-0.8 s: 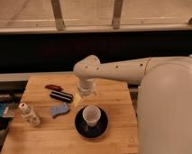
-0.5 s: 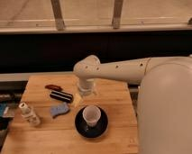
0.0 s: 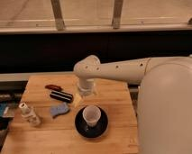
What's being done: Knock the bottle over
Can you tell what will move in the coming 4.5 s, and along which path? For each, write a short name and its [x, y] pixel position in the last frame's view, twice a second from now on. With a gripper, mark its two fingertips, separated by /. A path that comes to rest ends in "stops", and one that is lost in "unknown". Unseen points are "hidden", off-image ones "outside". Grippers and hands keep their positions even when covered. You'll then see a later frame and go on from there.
robot's right gripper: [76, 108]/[92, 96] [76, 108]/[92, 96] [80, 106]/[89, 99] [82, 103]/[84, 102] [63, 107]/[64, 106] [56, 110]/[57, 109] [53, 113]/[54, 112] [41, 125]/[42, 124] [22, 135]/[22, 133] [18, 128]/[19, 127]

